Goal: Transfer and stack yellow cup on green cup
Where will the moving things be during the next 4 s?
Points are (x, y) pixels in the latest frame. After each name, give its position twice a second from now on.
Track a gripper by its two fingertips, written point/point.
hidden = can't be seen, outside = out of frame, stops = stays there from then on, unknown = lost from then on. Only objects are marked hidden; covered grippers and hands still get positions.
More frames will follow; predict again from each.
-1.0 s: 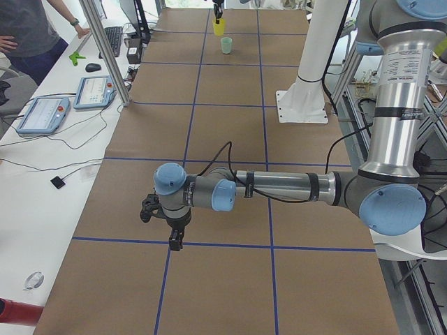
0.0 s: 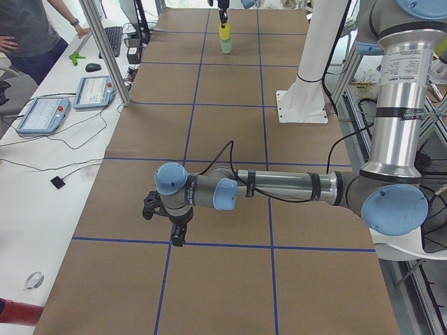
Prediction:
yellow cup: (224, 31) (225, 33) (226, 34) (226, 39) stops
robot's left gripper: (182, 242)/(189, 218) (182, 241)/(189, 218) (182, 241)/(188, 217) (181, 239)/(188, 216) (184, 242)/(191, 218) (186, 242)/(192, 218) (190, 251)/(197, 225) (192, 254)/(198, 227) (190, 251)/(196, 225)
robot's right gripper: (223, 31)/(223, 31) (224, 32)/(224, 32) (225, 33)/(225, 33) (225, 34)/(224, 33) (223, 30)/(220, 25) (220, 16)/(217, 10) (224, 5)/outside stops

